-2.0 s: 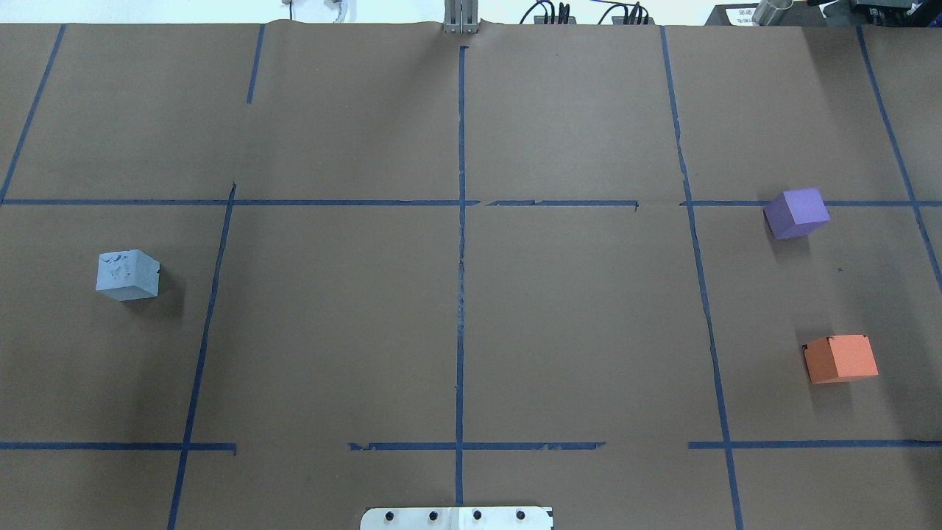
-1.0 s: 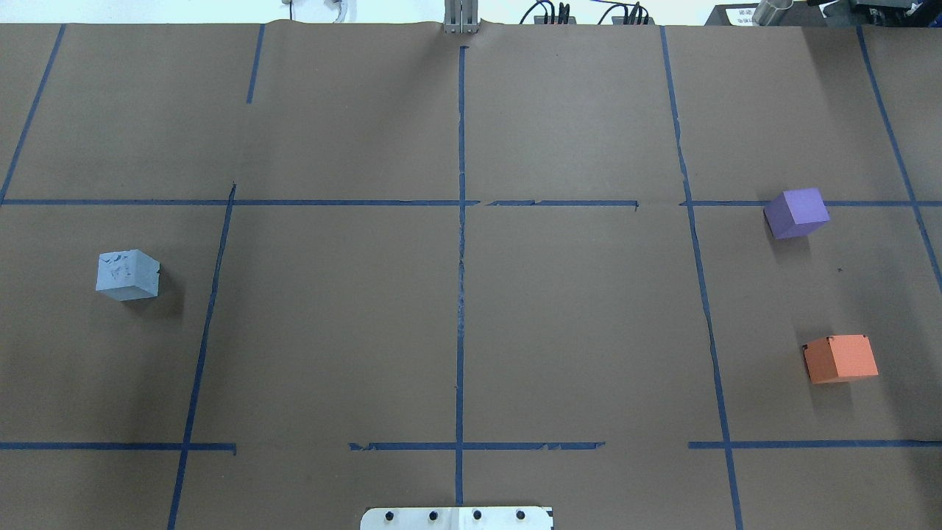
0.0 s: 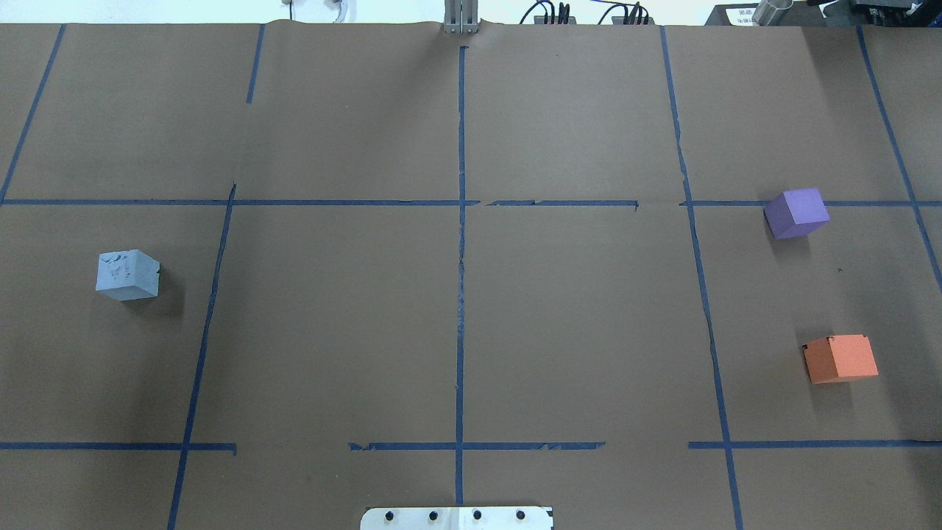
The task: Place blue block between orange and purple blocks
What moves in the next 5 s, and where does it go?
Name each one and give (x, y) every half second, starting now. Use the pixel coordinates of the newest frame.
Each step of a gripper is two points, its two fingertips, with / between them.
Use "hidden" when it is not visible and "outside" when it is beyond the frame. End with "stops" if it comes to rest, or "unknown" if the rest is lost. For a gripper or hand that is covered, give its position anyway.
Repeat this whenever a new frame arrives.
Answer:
light blue block: (128, 275) (128, 275) (128, 275) (128, 275) (128, 275) (131, 274) (148, 267) (198, 250) (309, 249) (391, 253) (444, 262)
robot's left gripper: outside outside outside (33, 272)/(90, 266) (91, 285)/(146, 279) (107, 266)/(161, 262) (120, 262)/(163, 259) (183, 227)/(214, 226) (302, 223)/(334, 225) (398, 235)/(427, 236) (436, 246)/(465, 248)

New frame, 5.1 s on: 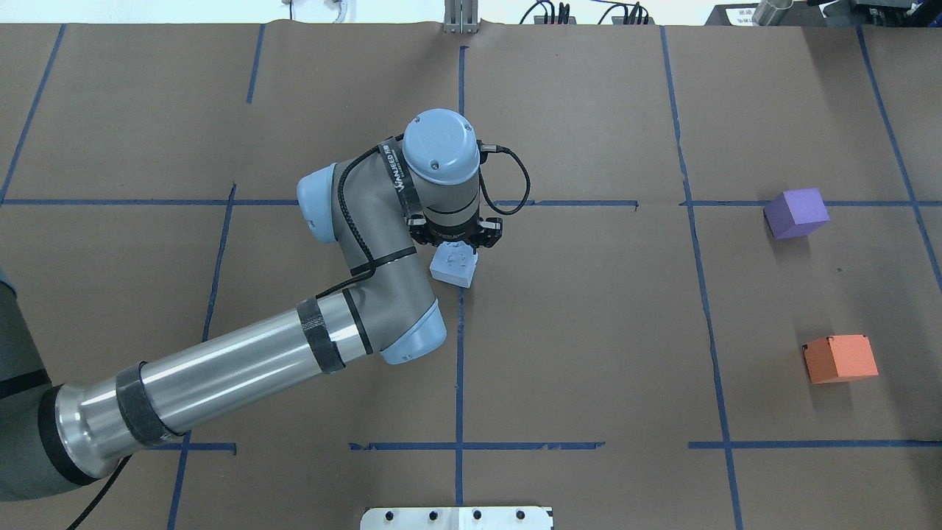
light blue block: (455, 264) (457, 261) (458, 259) (458, 259) (458, 259) (458, 259) (458, 259) (458, 259) (457, 256) (457, 254) (487, 254)
robot's left gripper: (439, 247)/(468, 249) (440, 244)/(478, 245) (430, 223)/(485, 223) (364, 225)/(422, 224) (245, 234)/(306, 238) (162, 243)/(224, 254) stops
robot's right gripper: outside outside outside (779, 228)/(832, 245) (580, 247)/(633, 269) (472, 259)/(525, 281) (445, 245)/(496, 266) (437, 251)/(489, 267) (435, 255)/(486, 268) (438, 254)/(477, 264) (471, 247)/(504, 256)

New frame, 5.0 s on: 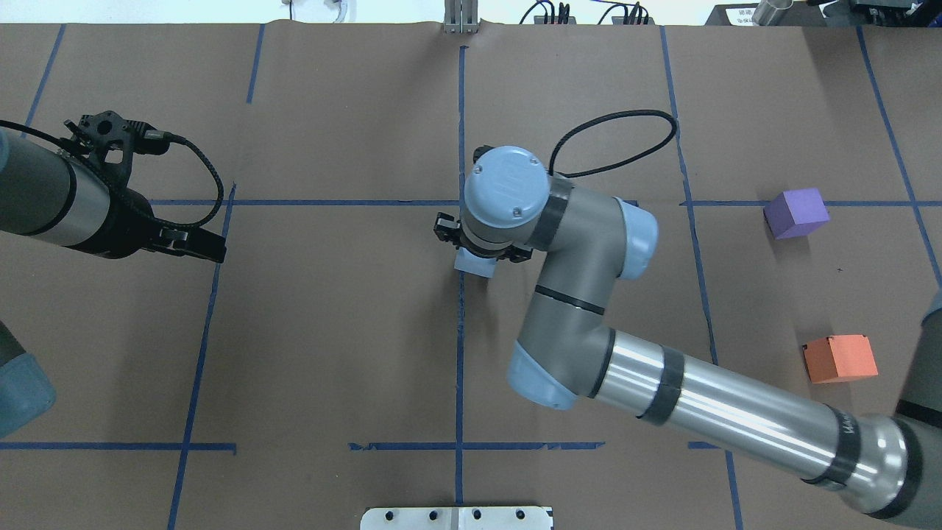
light blue block: (477, 253) (623, 271) (775, 296) (830, 301) (824, 296) (818, 292) stops
robot's left gripper: (157, 244)/(220, 254) (156, 244)/(219, 254) (157, 244)/(219, 254) (157, 243)/(220, 253) (157, 243)/(220, 253) (157, 243)/(220, 253) (157, 243)/(220, 253) (157, 242)/(220, 252) (157, 243)/(220, 253) (139, 248)/(203, 259) (61, 236)/(121, 262)
robot's right gripper: (464, 246)/(497, 256) (605, 263)/(641, 271) (762, 296)/(799, 296) (807, 300)/(843, 300) (797, 293)/(832, 293) (798, 293)/(833, 292) (793, 286)/(828, 286) (794, 285)/(828, 284) (791, 282)/(838, 282) (810, 264)/(867, 265) (905, 249)/outside

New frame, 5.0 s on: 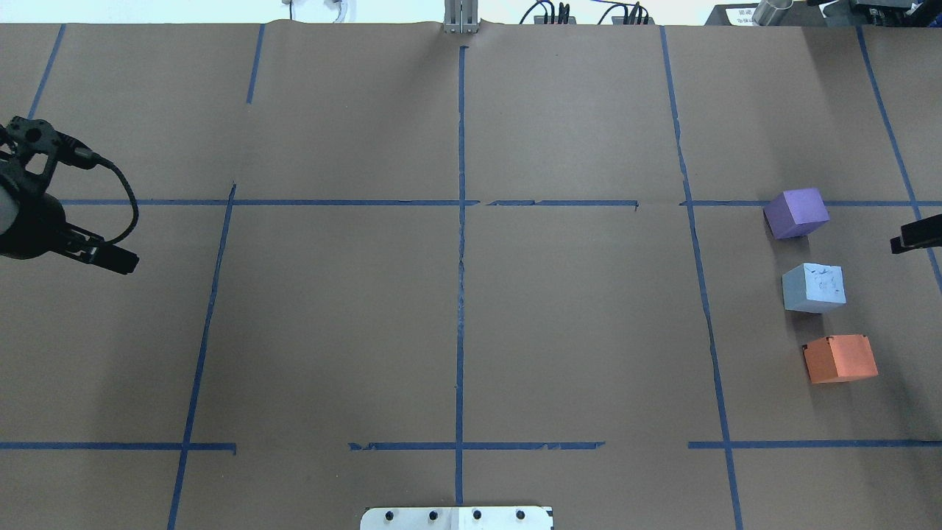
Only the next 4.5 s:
robot's left gripper: (67, 239)/(128, 263) outside/(19, 245) outside outside outside outside outside outside outside outside
robot's right gripper: (896, 248)/outside outside outside outside outside outside stops

